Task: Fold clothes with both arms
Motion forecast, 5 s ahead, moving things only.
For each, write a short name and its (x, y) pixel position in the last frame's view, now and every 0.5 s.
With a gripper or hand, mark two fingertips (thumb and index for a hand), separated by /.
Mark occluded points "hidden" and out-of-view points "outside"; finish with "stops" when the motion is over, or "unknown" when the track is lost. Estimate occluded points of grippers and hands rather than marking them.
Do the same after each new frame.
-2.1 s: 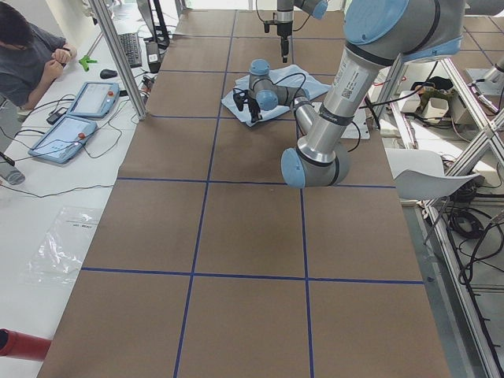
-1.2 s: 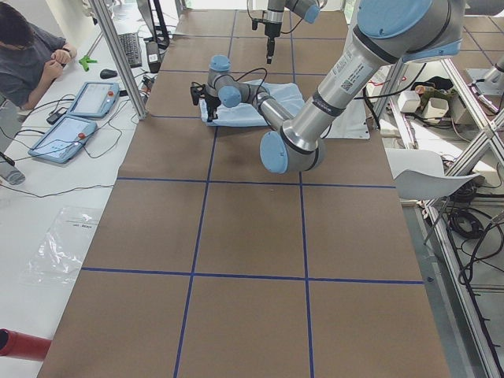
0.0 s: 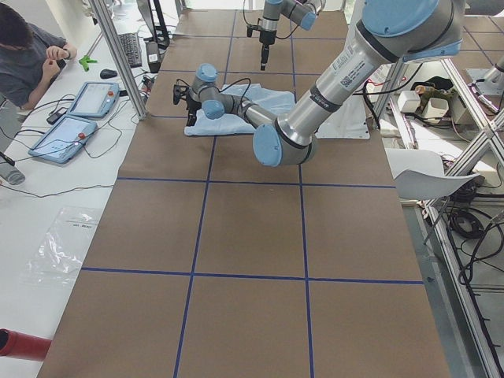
robot's left gripper: (189, 125)/(189, 112) (207, 121)/(206, 104) (249, 124)/(246, 107) (284, 127)/(277, 112) (298, 131)/(291, 117) (298, 133)/(292, 122) (297, 132)/(293, 123) (296, 129)/(294, 125) (292, 124)/(292, 124) stops
robot's right gripper: (263, 70)/(263, 64) (265, 72)/(265, 65) (269, 74)/(269, 67) (270, 74)/(269, 67) (270, 74)/(269, 67) (270, 74)/(269, 67) (270, 74)/(269, 67) (270, 74)/(269, 67) (271, 75)/(271, 68) (277, 84)/(280, 77) (281, 94)/(288, 86)

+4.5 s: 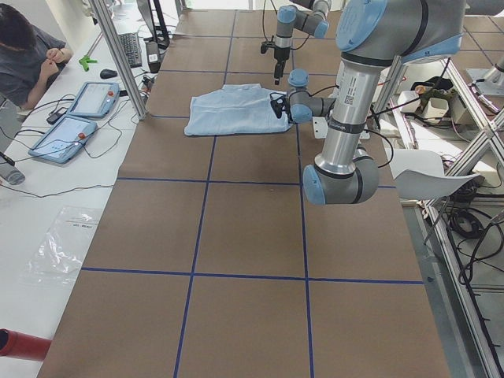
light blue shirt: (238, 111) (238, 111) (238, 111) (238, 111) (238, 111) (238, 111) (238, 111) (237, 111) (237, 110) (248, 110) (257, 110)
human hand on the left: (50, 58)/(56, 62) (50, 58)/(56, 62) (50, 58)/(55, 62) (50, 58)/(55, 61) (48, 56)/(54, 59) (46, 54)/(52, 56) (42, 49)/(47, 50) (36, 39)/(41, 39) (31, 30)/(35, 28) stops
human hand on the right: (47, 54)/(50, 60) (47, 54)/(50, 60) (47, 54)/(50, 59) (47, 54)/(50, 59) (46, 53)/(49, 58) (44, 51)/(46, 55) (41, 47)/(43, 51) (36, 37)/(36, 40) (31, 27)/(30, 30) stops
robot's left gripper: (290, 122)/(290, 122) (289, 123)/(289, 123) (288, 123)/(288, 123) (288, 123)/(288, 123) (288, 124)/(288, 124) (288, 124)/(288, 124) (287, 124)/(287, 124) (285, 123)/(285, 123) (288, 114)/(288, 114) (301, 101)/(301, 101) (305, 97)/(305, 97)
robot's right gripper: (277, 85)/(281, 78) (281, 95)/(288, 87) (283, 98)/(290, 89) (287, 101)/(293, 92) (288, 102)/(294, 93) (288, 102)/(294, 93) (290, 102)/(293, 97) (290, 99)/(290, 99) (287, 91)/(287, 91) (300, 81)/(300, 81) (299, 75)/(299, 75)

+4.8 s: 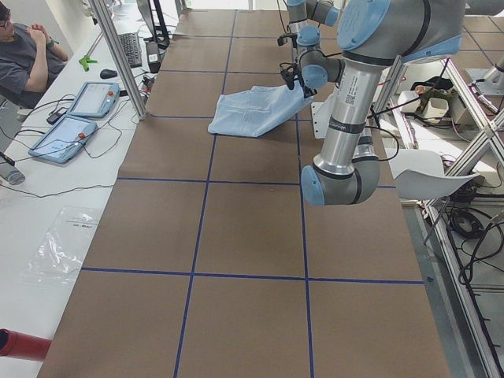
light blue shirt: (258, 110) (254, 110) (250, 110) (247, 110) (244, 110) stops
human hand on the left: (30, 30)/(34, 28) (30, 30)/(34, 28) (29, 31)/(33, 28) (29, 31)/(33, 28) (29, 31)/(33, 28) (29, 31)/(33, 28) (33, 32)/(40, 32) (43, 40)/(50, 42) (54, 48)/(60, 51) (64, 57)/(70, 61) (65, 58)/(71, 63)
human hand on the right: (31, 27)/(30, 30) (32, 26)/(30, 30) (32, 26)/(30, 29) (32, 26)/(30, 29) (32, 26)/(30, 29) (32, 26)/(30, 29) (36, 28)/(36, 32) (43, 37)/(45, 41) (50, 45)/(54, 49) (57, 54)/(63, 58) (58, 55)/(64, 60)
robot's left gripper: (306, 97)/(306, 97) (287, 97)/(287, 96) (249, 100)/(249, 100) (227, 110)/(227, 110) (222, 115)/(222, 115) (222, 115)/(222, 115) (224, 119)/(220, 108) (220, 125)/(217, 110) (215, 135)/(215, 119) (213, 137)/(213, 121) (213, 139)/(213, 123)
robot's right gripper: (305, 75)/(305, 75) (281, 73)/(281, 73) (261, 79)/(261, 78) (247, 84)/(247, 83) (234, 88)/(234, 88) (231, 90)/(232, 90) (227, 91)/(231, 87) (227, 91)/(233, 85) (235, 105)/(238, 97) (228, 116)/(229, 106) (216, 113)/(217, 102)

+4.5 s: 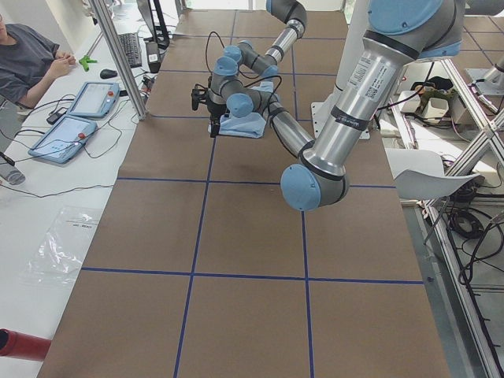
human hand on the left: (65, 57)/(71, 62) (65, 58)/(71, 63) (65, 59)/(70, 64) (64, 59)/(70, 64) (64, 59)/(70, 64) (64, 59)/(70, 64) (63, 59)/(69, 63) (62, 58)/(68, 61) (61, 56)/(67, 59) (55, 54)/(62, 56) (46, 50)/(53, 52)
human hand on the right: (58, 55)/(64, 59) (58, 55)/(63, 60) (58, 56)/(63, 60) (57, 56)/(63, 61) (57, 56)/(63, 61) (57, 56)/(62, 61) (57, 56)/(62, 60) (57, 56)/(62, 60) (57, 55)/(62, 59) (53, 52)/(57, 56) (45, 46)/(47, 51)
robot's left gripper: (213, 137)/(213, 121) (213, 139)/(213, 123) (212, 139)/(211, 123) (208, 150)/(210, 133) (195, 189)/(204, 171) (202, 246)/(217, 225) (207, 272)/(221, 250) (219, 276)/(230, 250) (226, 271)/(234, 243) stops
robot's right gripper: (227, 117)/(228, 106) (214, 113)/(215, 101) (201, 101)/(202, 90) (203, 72)/(203, 63) (218, 42)/(214, 34) (239, 22)/(235, 16) (247, 17)/(245, 10) (249, 13)/(247, 8) (250, 12)/(249, 6) (254, 4)/outside (257, 1)/outside

